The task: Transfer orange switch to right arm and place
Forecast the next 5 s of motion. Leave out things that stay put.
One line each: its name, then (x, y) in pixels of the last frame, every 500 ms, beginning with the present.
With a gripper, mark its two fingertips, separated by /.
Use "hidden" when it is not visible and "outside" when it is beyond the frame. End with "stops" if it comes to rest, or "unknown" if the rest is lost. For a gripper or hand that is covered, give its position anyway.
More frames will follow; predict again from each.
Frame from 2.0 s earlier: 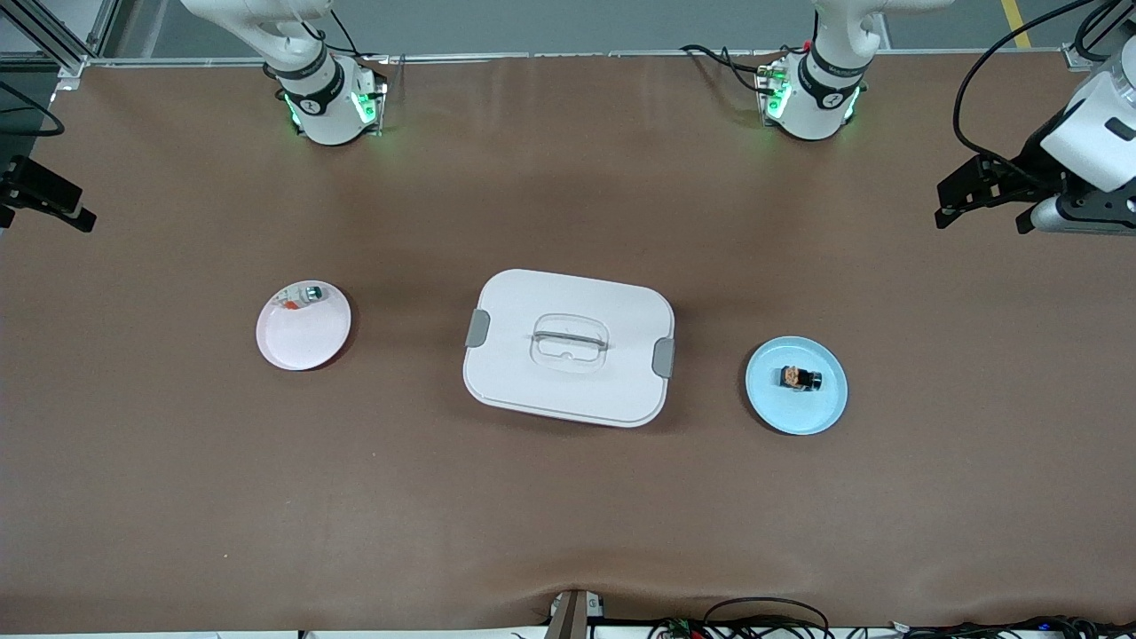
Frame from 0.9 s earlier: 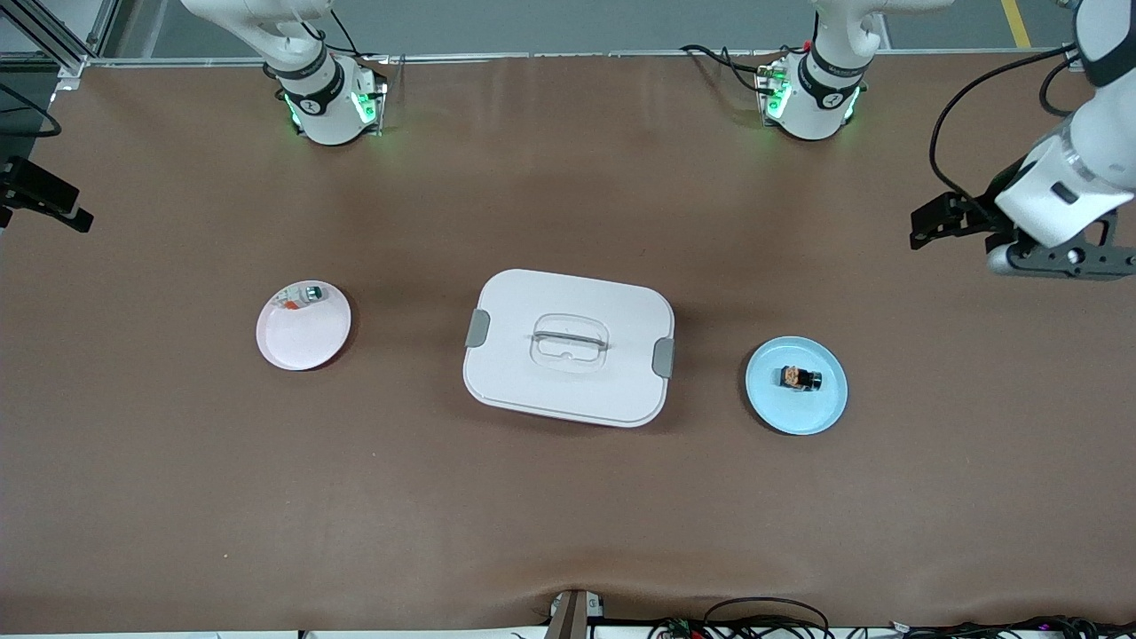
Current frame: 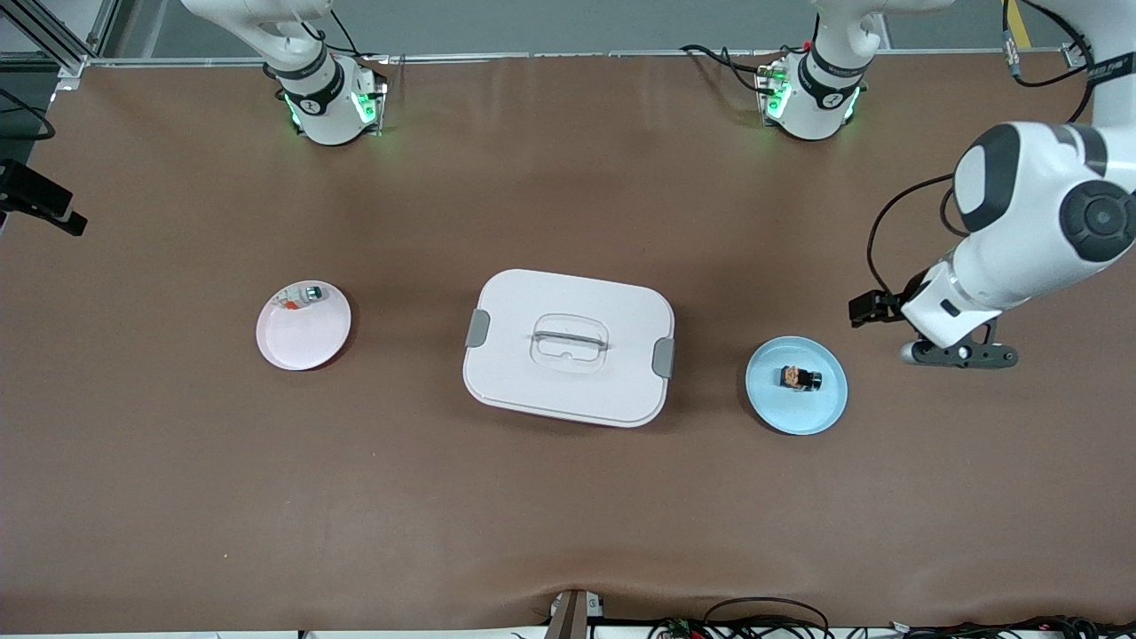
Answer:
robot's left gripper: (856, 323)/(914, 326) (819, 358)/(872, 362) (797, 370)/(848, 373) (790, 377)/(840, 379) (784, 380)/(832, 382) (775, 378)/(823, 383) (779, 377)/(827, 382) (779, 377)/(826, 382) (782, 379)/(818, 383) (783, 380)/(819, 383) (794, 373)/(831, 374)

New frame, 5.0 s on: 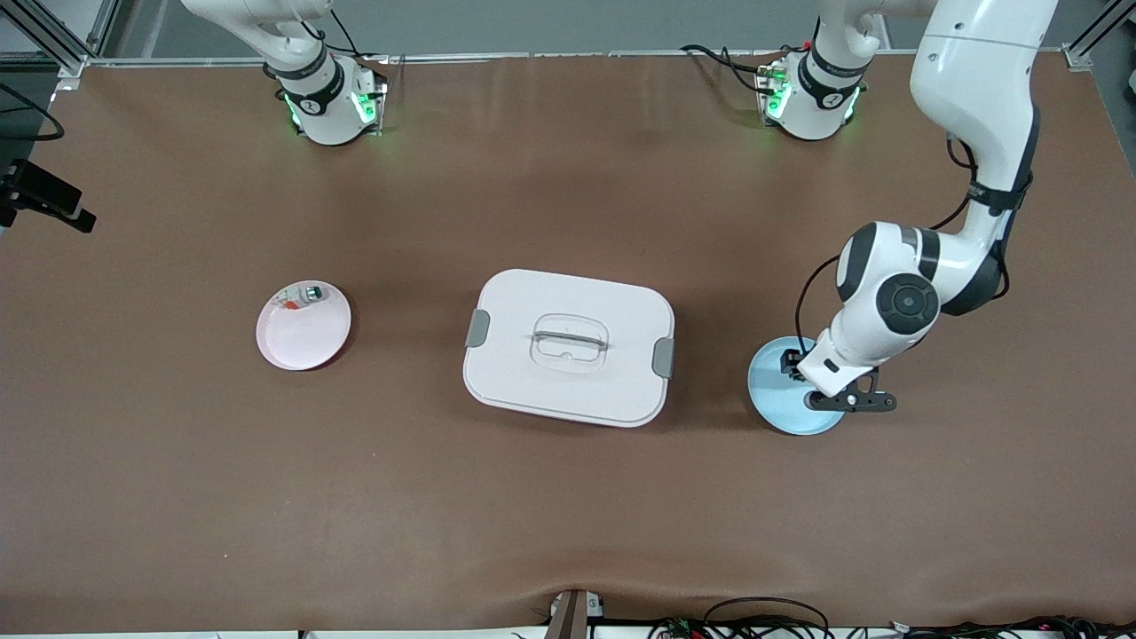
orange and black switch: (801, 366) (818, 338) (823, 276) (786, 227) (720, 205) (628, 189) (536, 175) (508, 184) (488, 194) stops
robot's left gripper: (794, 372)/(832, 373) (810, 340)/(849, 336) (814, 279)/(855, 272) (782, 230)/(817, 214) (713, 215)/(744, 194) (618, 201)/(645, 172) (526, 187)/(550, 155) (499, 204)/(509, 162) (483, 220)/(488, 177) stops
robot's right gripper: (15, 220)/(89, 225) (16, 220)/(90, 225) (16, 220)/(90, 225) (16, 220)/(91, 225) (18, 220)/(92, 225) (17, 220)/(90, 225) (10, 219)/(83, 226) (21, 231)/(90, 236) (41, 235)/(111, 237) (175, 265)/(224, 258) (298, 235)/(337, 226)

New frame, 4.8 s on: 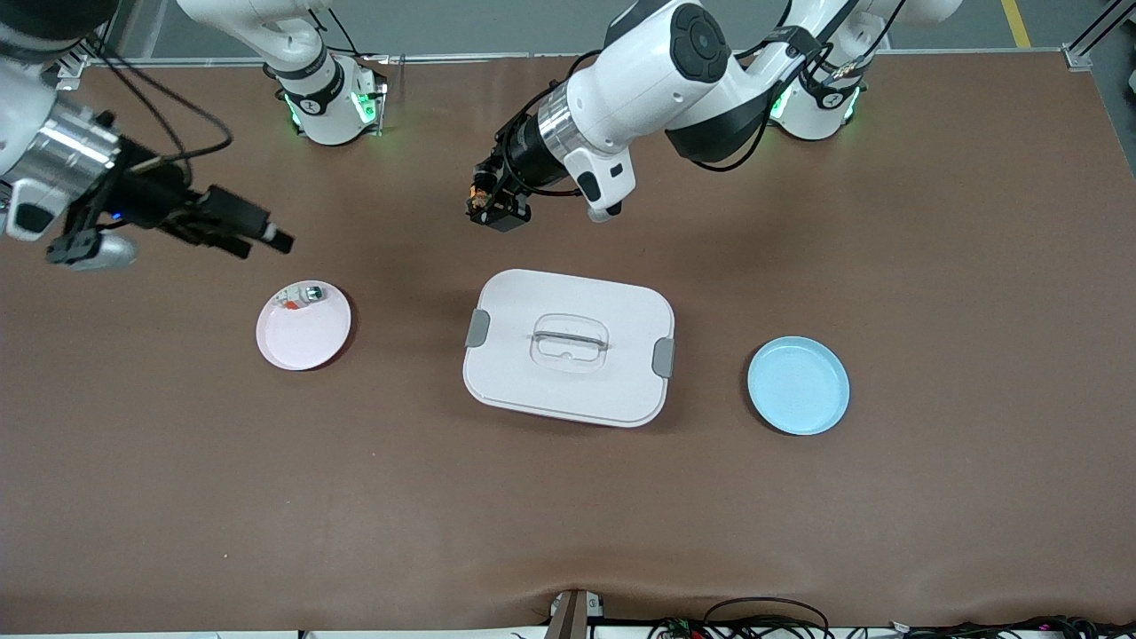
robot's right gripper: (253, 252)/(293, 246) (370, 222)/(410, 208) (426, 205)/(468, 187) (439, 200)/(482, 183) (458, 197)/(501, 179) (457, 200)/(500, 180) (466, 215)/(508, 195) (485, 214)/(506, 203) stops

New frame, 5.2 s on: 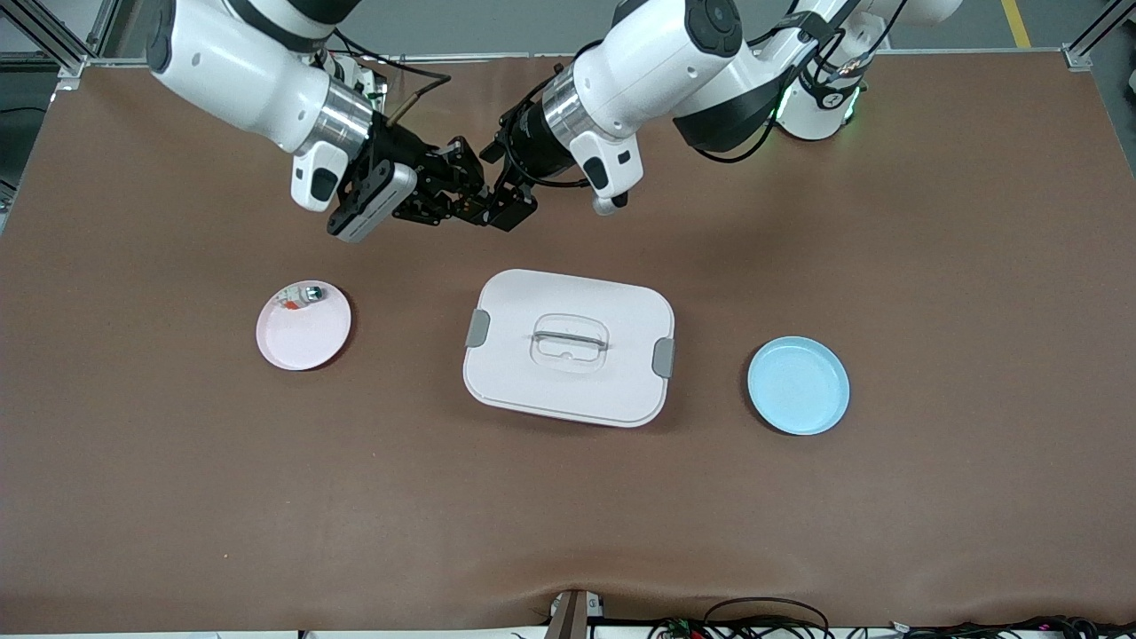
orange and black switch: (469, 201) (426, 223) (341, 263) (288, 287) (271, 310) (276, 322) (288, 328) (293, 330) stops
robot's left gripper: (477, 219)/(483, 161) (485, 212)/(492, 153) (512, 199)/(519, 141) (546, 187)/(569, 136) (607, 172)/(650, 136) (655, 176)/(710, 150) (743, 193)/(801, 173) (834, 212)/(894, 199) (909, 222)/(970, 210) (946, 236)/(1010, 225) (969, 249)/(1034, 241)
robot's right gripper: (483, 219)/(499, 206) (441, 242)/(457, 228) (342, 280)/(355, 263) (289, 293)/(299, 275) (274, 319)/(281, 301) (283, 330)/(288, 313) (295, 340)/(299, 324) (299, 339)/(303, 324) (304, 340)/(309, 325) stops

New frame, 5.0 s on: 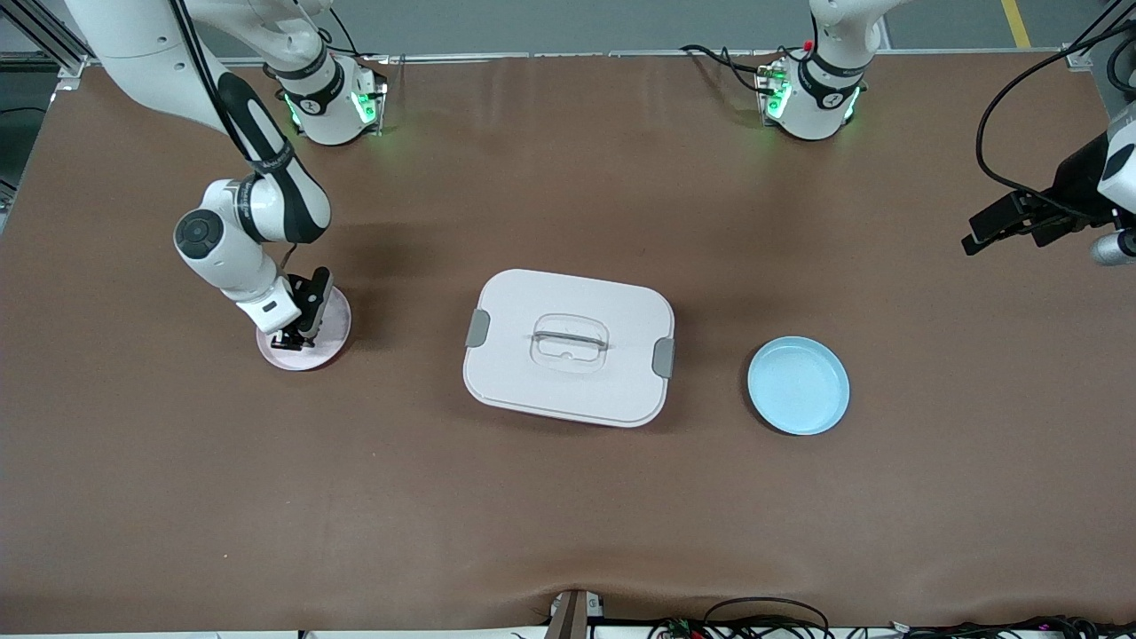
robot's left gripper: (969, 249)/(1034, 241) (976, 249)/(1039, 242) (973, 245)/(1043, 242) (972, 218)/(1046, 216) (962, 208)/(1040, 207) (956, 212)/(1033, 210) (957, 214)/(1034, 212) (970, 229)/(1047, 226) (966, 221)/(1038, 219) (963, 213)/(1036, 211) (961, 211)/(1034, 208)
robot's right gripper: (307, 343)/(313, 324) (308, 351)/(322, 311) (307, 354)/(322, 313) (297, 346)/(314, 300) (270, 329)/(294, 283) (209, 300)/(250, 262) (140, 273)/(190, 242) (109, 266)/(170, 250) (90, 247)/(153, 256) (49, 232)/(118, 246) (13, 227)/(87, 223)

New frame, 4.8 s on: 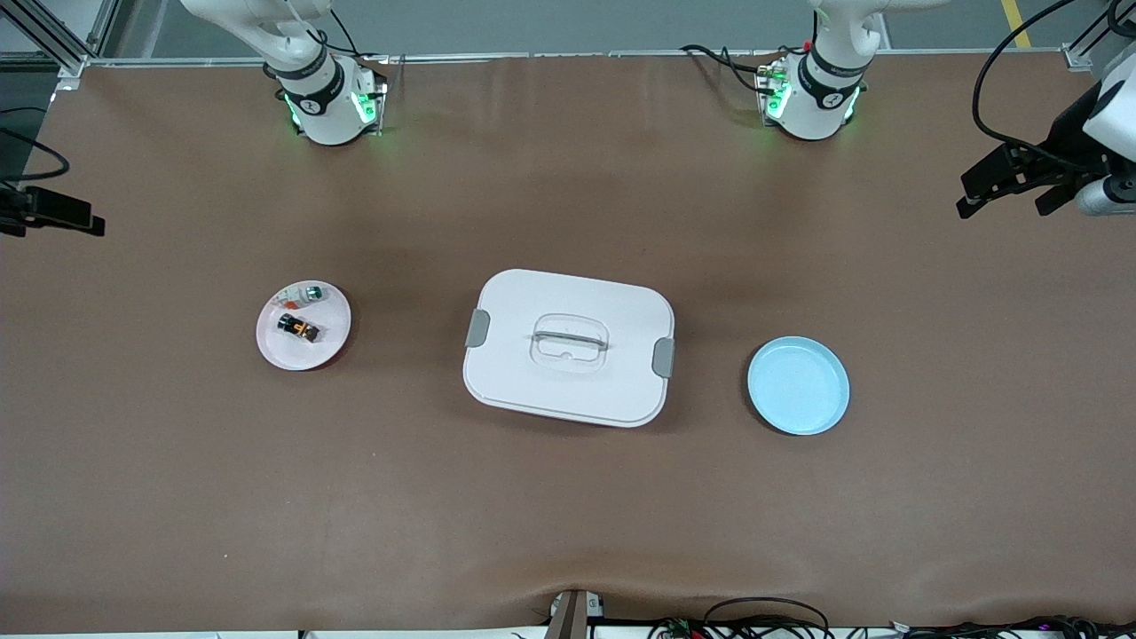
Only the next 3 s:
robot's right gripper: (27, 228)/(100, 228) (4, 225)/(79, 221) outside/(72, 219) outside/(74, 223) outside/(74, 229) (7, 227)/(83, 230) (8, 222)/(85, 224)

